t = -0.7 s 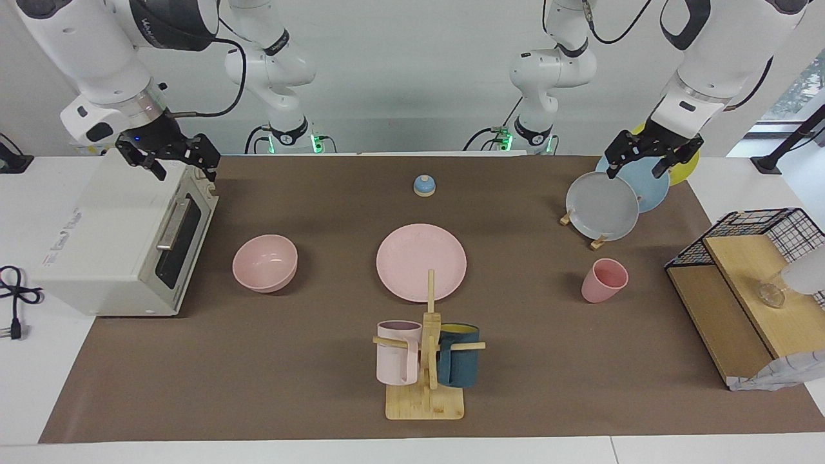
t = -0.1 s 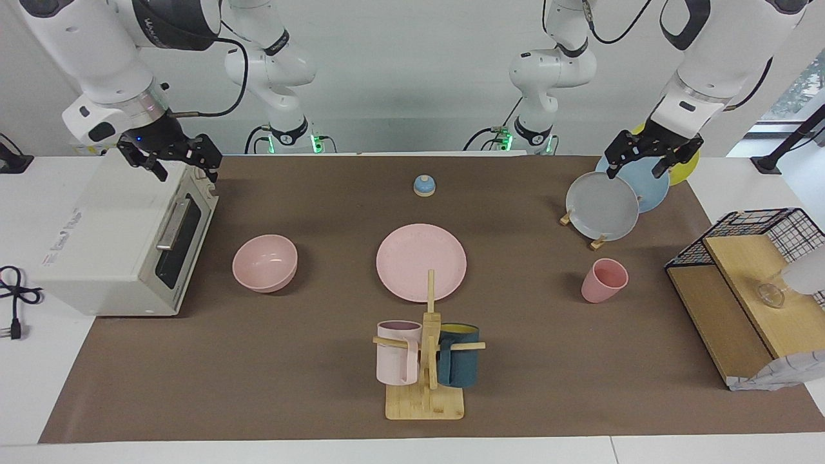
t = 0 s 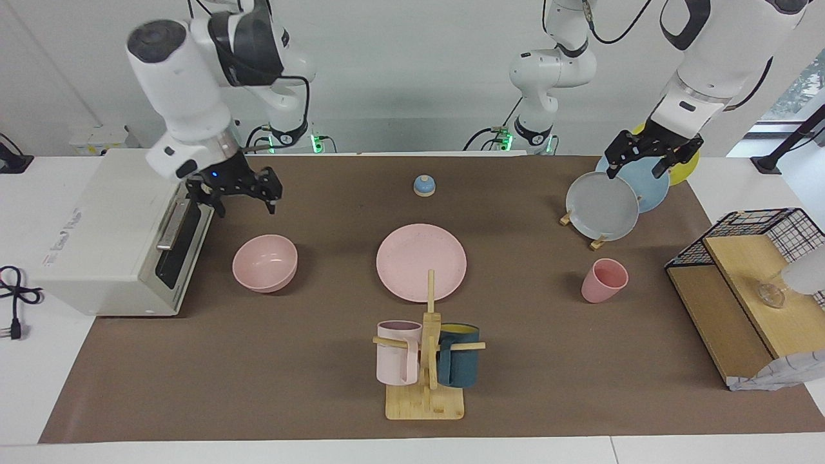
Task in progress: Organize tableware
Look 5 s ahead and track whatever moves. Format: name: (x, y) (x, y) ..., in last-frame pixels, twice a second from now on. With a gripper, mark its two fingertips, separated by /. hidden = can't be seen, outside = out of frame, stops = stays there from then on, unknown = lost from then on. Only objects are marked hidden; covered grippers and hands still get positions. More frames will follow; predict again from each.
pink bowl: (264, 263) (264, 263) (264, 263) (264, 265) (321, 247) (383, 227) (420, 245) stops
pink cup: (603, 280) (603, 280) (603, 280) (603, 280) (603, 280) (603, 280) (603, 280) (603, 280) (605, 280) (610, 275) (518, 237)
robot's left gripper: (613, 175)/(655, 175) (613, 175)/(655, 175) (611, 175)/(653, 175) (611, 175)/(653, 175) (612, 176)/(654, 175) (601, 244)/(639, 241) (589, 275)/(624, 270) (577, 276)/(611, 272) (588, 278)/(596, 278) (596, 268)/(598, 268) (489, 214)/(491, 214)
robot's right gripper: (226, 216)/(271, 212) (282, 259)/(319, 254) (286, 262)/(318, 258) (296, 263)/(300, 263) (322, 251)/(324, 250) (434, 234)/(436, 234) (448, 251)/(450, 251) (442, 253)/(456, 253) (392, 243)/(430, 244) (264, 206)/(311, 204) (204, 193)/(250, 190)

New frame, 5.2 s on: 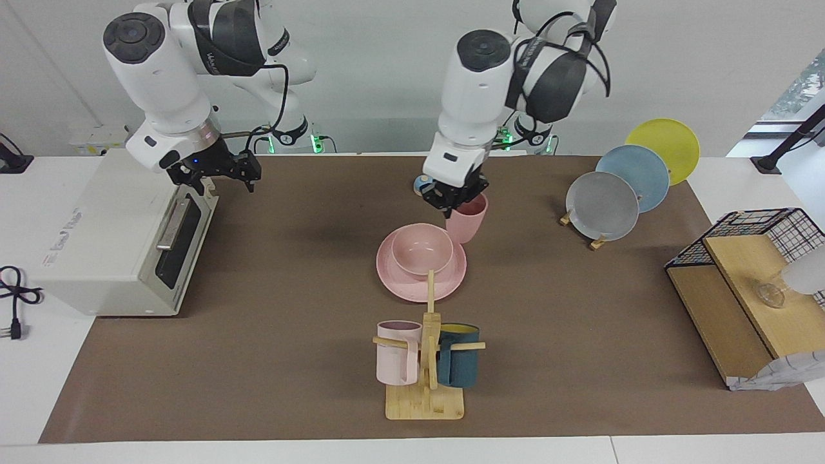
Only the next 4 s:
pink cup: (465, 218) (440, 234) (429, 241) (424, 245) stops
robot's left gripper: (444, 218)/(446, 217) (418, 240)/(419, 240) (410, 245)/(412, 244) (406, 247)/(408, 246) (398, 249)/(419, 243) (452, 219)/(489, 206) (601, 176)/(643, 170) (608, 186)/(650, 182) (608, 176)/(650, 172)
robot's right gripper: (203, 192)/(249, 189) (190, 199)/(236, 198) (178, 197)/(221, 197) (179, 197)/(224, 196) (178, 197)/(223, 195) (171, 189)/(217, 187) stops

